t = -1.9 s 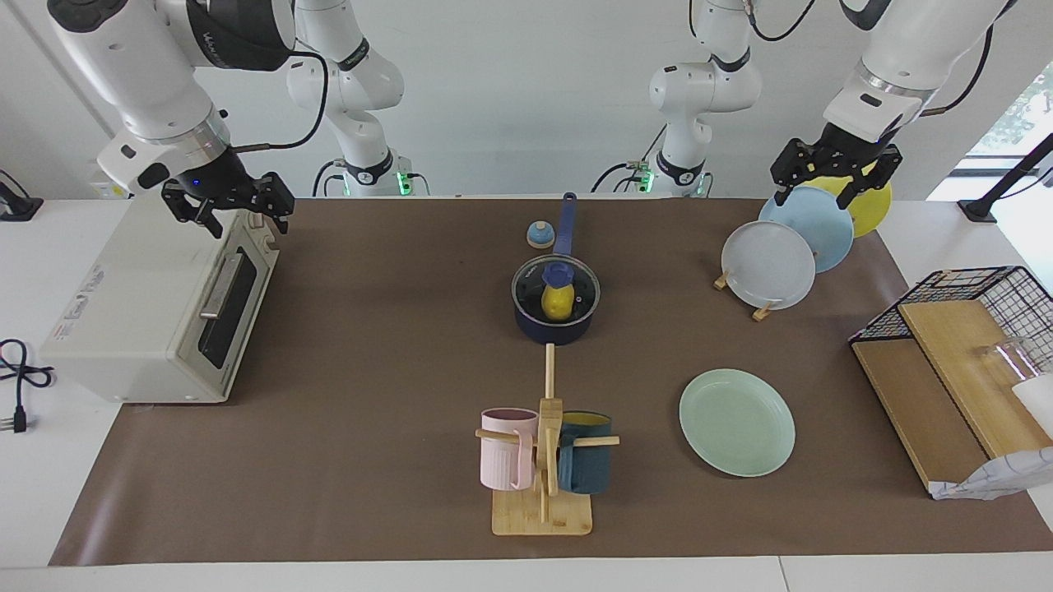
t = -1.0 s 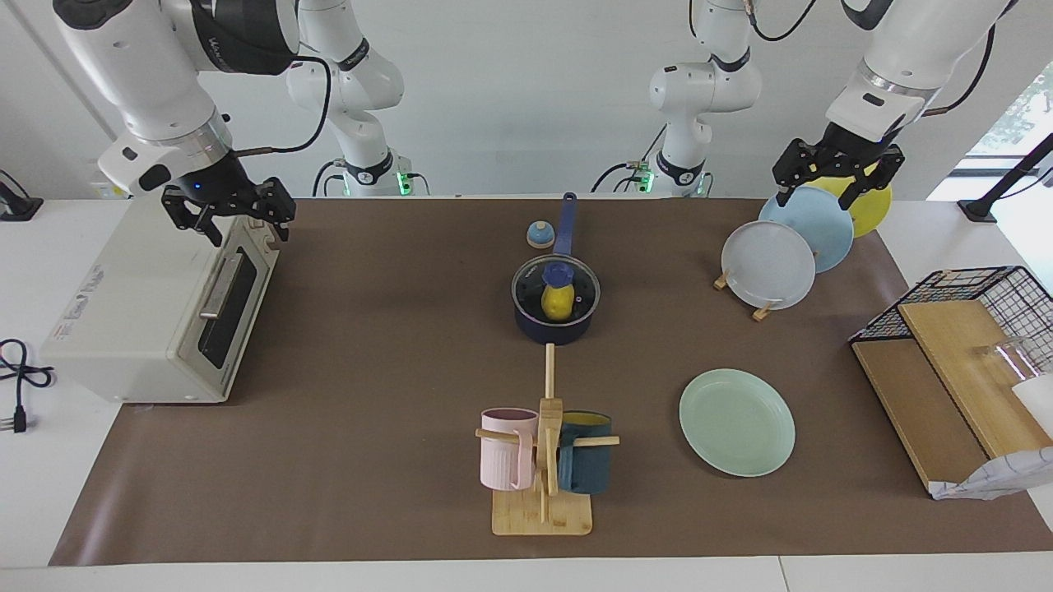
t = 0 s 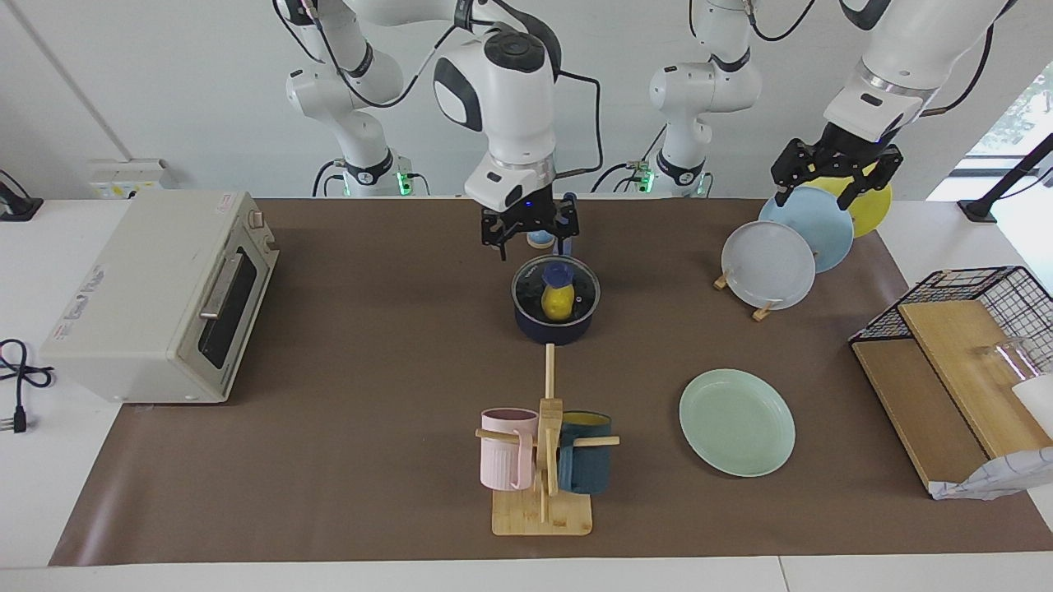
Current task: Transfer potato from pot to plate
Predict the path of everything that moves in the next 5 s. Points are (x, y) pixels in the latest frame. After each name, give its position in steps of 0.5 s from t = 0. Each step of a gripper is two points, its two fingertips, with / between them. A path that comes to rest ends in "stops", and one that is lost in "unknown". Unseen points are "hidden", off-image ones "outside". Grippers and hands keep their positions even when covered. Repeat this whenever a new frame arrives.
glass lid with blue knob: (555, 289) (555, 289) (555, 289) (555, 289) (555, 288) (484, 314) (385, 347) (363, 352) stops
robot's left gripper: (784, 203)/(842, 206) (784, 203)/(842, 206) (785, 203)/(843, 206) (785, 203)/(843, 206) (787, 208)/(845, 210) (786, 209)/(845, 211) (739, 221)/(795, 221) (628, 244)/(681, 244) (551, 279)/(599, 282) (535, 282)/(579, 286) (534, 283)/(577, 288)
robot's right gripper: (505, 258)/(557, 253) (537, 277)/(584, 270) (533, 283)/(578, 276) (536, 284)/(575, 278) (542, 283)/(572, 277) (473, 301)/(507, 294) (363, 342)/(398, 332) (340, 348)/(373, 338) (348, 344)/(379, 335) (324, 327)/(374, 315) (253, 262)/(313, 259)

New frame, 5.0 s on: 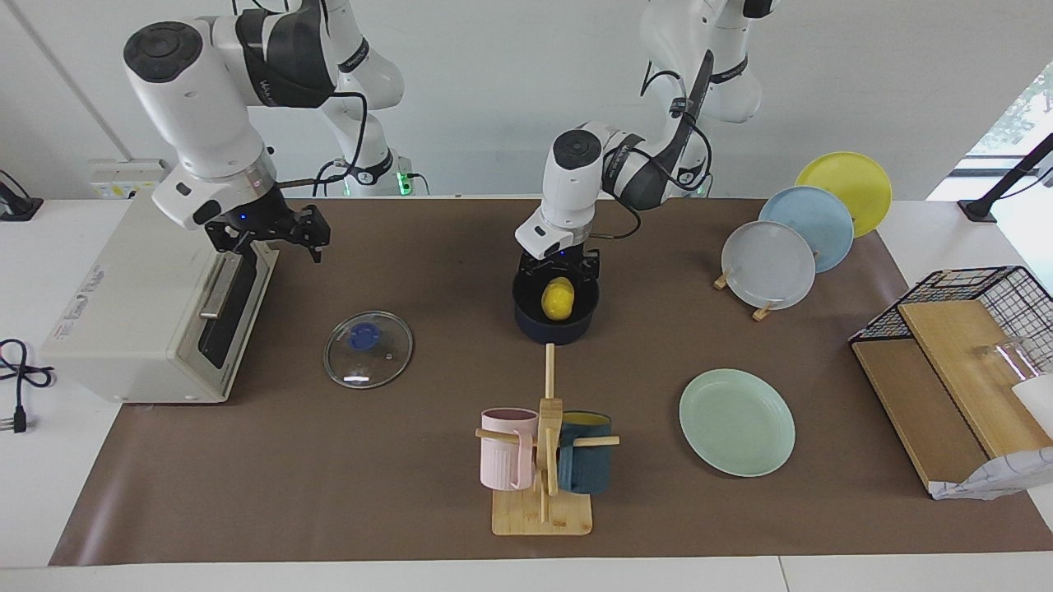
yellow potato: (558, 299) (558, 299) (553, 298) (548, 299) (550, 300) (578, 292) (687, 314) (763, 361) (756, 410) (746, 418) (742, 419)
robot's left gripper: (534, 283)/(577, 288) (530, 288)/(572, 293) (527, 289)/(567, 293) (533, 292)/(558, 295) (534, 294)/(560, 297) (559, 283)/(587, 284) (665, 300)/(697, 301) (752, 348)/(783, 348) (737, 401)/(766, 401) (728, 407)/(756, 407) (750, 381)/(800, 381)
robot's right gripper: (256, 263)/(315, 259) (239, 261)/(298, 260) (242, 253)/(301, 252) (231, 255)/(291, 255) (216, 254)/(276, 256) stops

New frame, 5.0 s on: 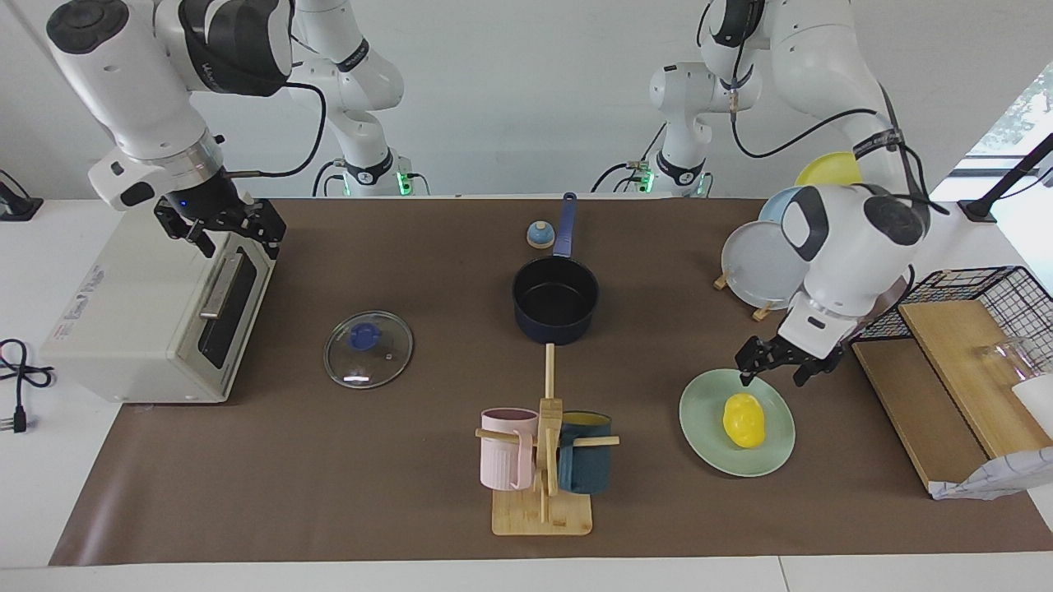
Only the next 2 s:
robot's left gripper: (748, 383)/(797, 383) (796, 271)/(851, 271) (794, 209)/(848, 209) stops

